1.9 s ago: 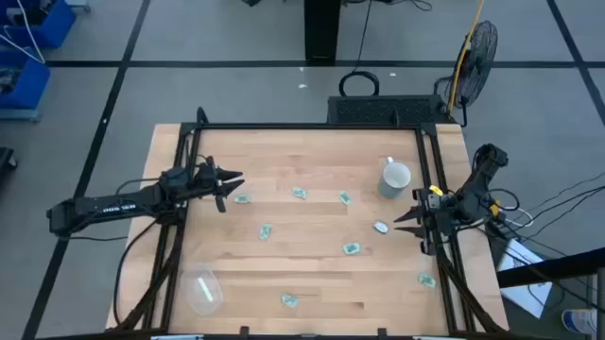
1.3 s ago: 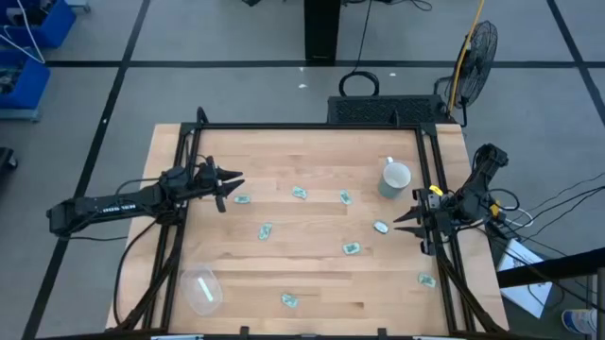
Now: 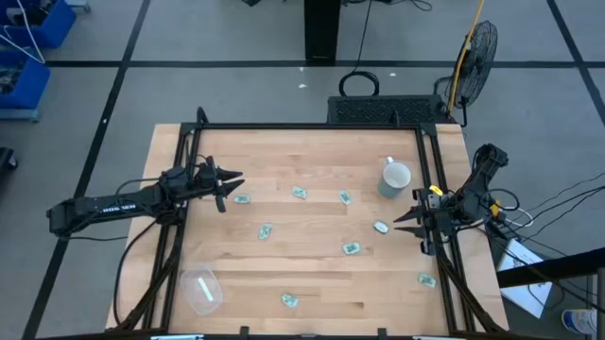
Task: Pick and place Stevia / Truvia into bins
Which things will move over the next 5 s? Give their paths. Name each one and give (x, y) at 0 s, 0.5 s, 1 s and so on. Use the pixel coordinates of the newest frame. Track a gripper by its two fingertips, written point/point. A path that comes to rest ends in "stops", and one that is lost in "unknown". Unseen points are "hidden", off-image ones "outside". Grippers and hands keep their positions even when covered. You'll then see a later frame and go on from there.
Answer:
green sweetener packet: (242, 199) (242, 199) (242, 199) (242, 199) (242, 199) (247, 198) (247, 198) (249, 197) (236, 223) hidden hidden
robot's left gripper: (243, 174)/(245, 181) (243, 174)/(245, 181) (240, 165)/(242, 172) (239, 171)/(242, 176) (232, 188)/(235, 193) (237, 192)/(241, 197) (240, 189)/(244, 194) (243, 194)/(244, 195) (237, 205)/(237, 206) (194, 260)/(194, 260) (202, 275)/(202, 275)
robot's right gripper: (397, 228)/(396, 222) (397, 228)/(396, 222) (397, 227)/(396, 222) (407, 237)/(405, 232) (404, 200)/(404, 195) (403, 198)/(404, 193) (404, 198)/(405, 193) (404, 198)/(405, 193) (404, 198)/(405, 193) (402, 201)/(402, 195) (405, 196)/(407, 190)

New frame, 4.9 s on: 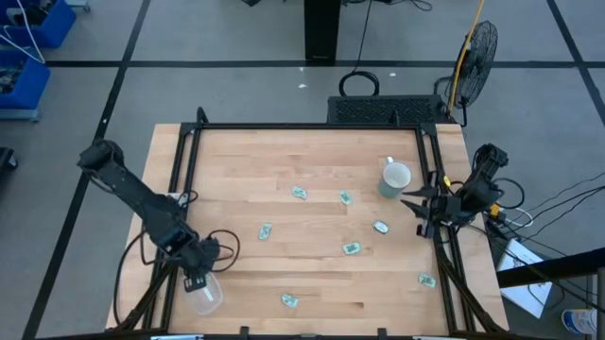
green sweetener packet: (345, 197) (345, 197) (345, 197) (345, 197) (345, 197) (345, 197) hidden hidden hidden (309, 205) (308, 203)
clear plastic container: (201, 289) (204, 280) (212, 269) (216, 260) stops
robot's left gripper: (200, 273)/(200, 273) (207, 268)/(208, 269) (219, 255)/(221, 258) (226, 246)/(227, 249) (254, 208)/(255, 212) (259, 190)/(261, 193) (258, 185)/(260, 188) (267, 185)/(268, 188) (298, 197)/(301, 205) (306, 197)/(309, 207) (308, 203)/(308, 203)
robot's right gripper: (403, 199)/(404, 194) (411, 189)/(413, 183) (405, 197)/(409, 184) (370, 199)/(375, 186) (342, 199)/(346, 188) (343, 197)/(347, 188) (344, 197)/(345, 193) (325, 196)/(325, 196) (311, 204)/(311, 203) stops

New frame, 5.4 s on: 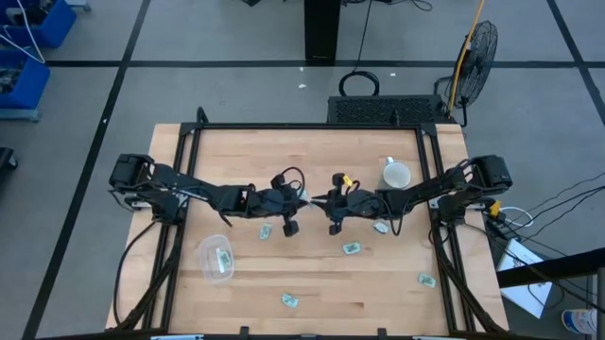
green sweetener packet: (308, 202) (262, 214) (227, 241) hidden hidden hidden (221, 254) stops
green sweetener packet: (299, 193) (299, 193) (299, 193) (299, 193) (299, 193) (299, 193) (299, 193) (299, 192) (297, 194) (294, 200) (292, 206)
robot's left gripper: (307, 203)/(307, 203) (266, 208)/(266, 208) (215, 245)/(215, 245) (214, 245)/(215, 248) (216, 250)/(217, 253) (241, 228)/(242, 232) (249, 188)/(252, 192) (250, 188)/(252, 193) (250, 188)/(252, 193) (272, 201)/(272, 207) (288, 206)/(288, 211)
robot's right gripper: (312, 200)/(313, 197) (317, 199)/(318, 190) (317, 199)/(319, 189) (317, 196)/(319, 187) (314, 201)/(314, 191) (310, 208)/(310, 198) (303, 201)/(304, 192) (304, 198)/(305, 194) (303, 196)/(303, 196) (298, 205)/(298, 205) (299, 208)/(299, 208)

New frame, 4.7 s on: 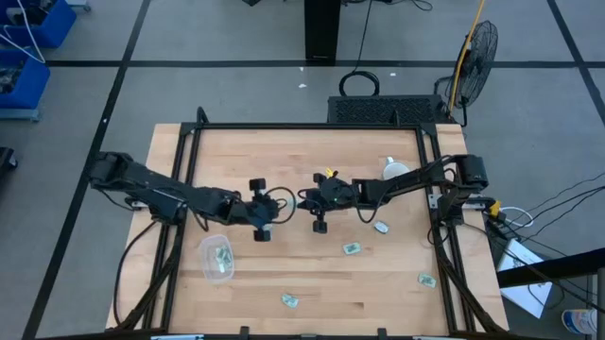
green sweetener packet: (293, 203) (292, 208) (291, 209) (291, 209) (291, 209) (271, 225) (235, 250) hidden hidden hidden hidden
robot's left gripper: (280, 204)/(280, 209) (289, 206)/(289, 211) (291, 207)/(290, 218) (291, 205)/(291, 211) (291, 208)/(291, 208) (268, 217)/(268, 218) (222, 255)/(222, 256) (214, 245)/(217, 251) (187, 243)/(191, 248) (229, 216)/(233, 222) (265, 218)/(268, 224)

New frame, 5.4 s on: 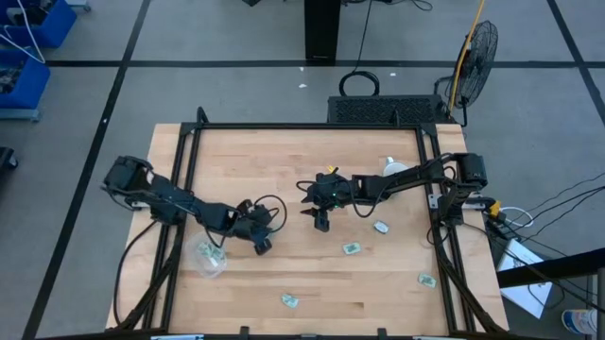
green sweetener packet: (266, 232) (271, 223) (276, 214) (279, 212) (282, 210) (284, 209) (285, 209) (285, 209) (284, 208) (284, 208) (279, 209)
robot's left gripper: (268, 224)/(271, 229) (272, 223)/(272, 223) (281, 207)/(281, 207) (289, 202)/(289, 203) (289, 202)/(289, 204) (287, 206)/(288, 210) (280, 208)/(281, 211) (281, 212)/(282, 216) (281, 205)/(283, 217) (284, 210)/(285, 215) (284, 212)/(284, 212)
robot's right gripper: (301, 212)/(302, 203) (301, 212)/(302, 203) (286, 217)/(287, 210) (285, 214)/(286, 207) (285, 210)/(285, 210) (289, 210)/(289, 209) (289, 208)/(289, 208) (287, 211)/(287, 210) stops

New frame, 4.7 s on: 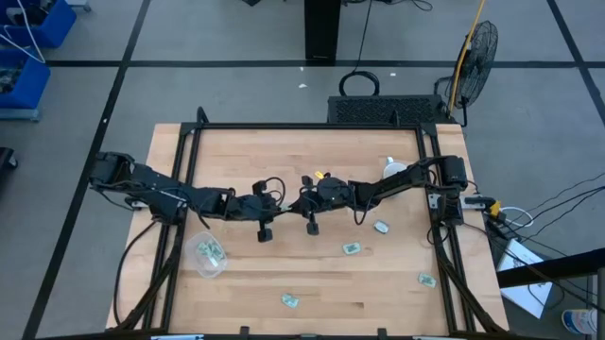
green sweetener packet: (284, 208) (275, 210) hidden (210, 245) hidden hidden hidden (205, 245) stops
pale green sweetener packet: (381, 227) (381, 227) (381, 227) (381, 227) (381, 227) hidden hidden hidden hidden (326, 213) (308, 209)
robot's left gripper: (285, 212)/(285, 212) (277, 217)/(277, 217) (211, 246)/(211, 246) (197, 249)/(199, 251) (220, 252)/(223, 258) (249, 236)/(250, 243) (260, 228)/(260, 236) (261, 227)/(261, 234) (261, 226)/(261, 234) (265, 210)/(266, 218) (288, 211)/(287, 218)
robot's right gripper: (285, 210)/(285, 209) (287, 213)/(287, 205) (289, 214)/(289, 204) (290, 214)/(289, 204) (290, 214)/(289, 204) (317, 217)/(317, 207) (378, 231)/(382, 223) (382, 225)/(386, 218) (370, 227)/(371, 224) (332, 217)/(332, 217) (310, 207)/(310, 206)

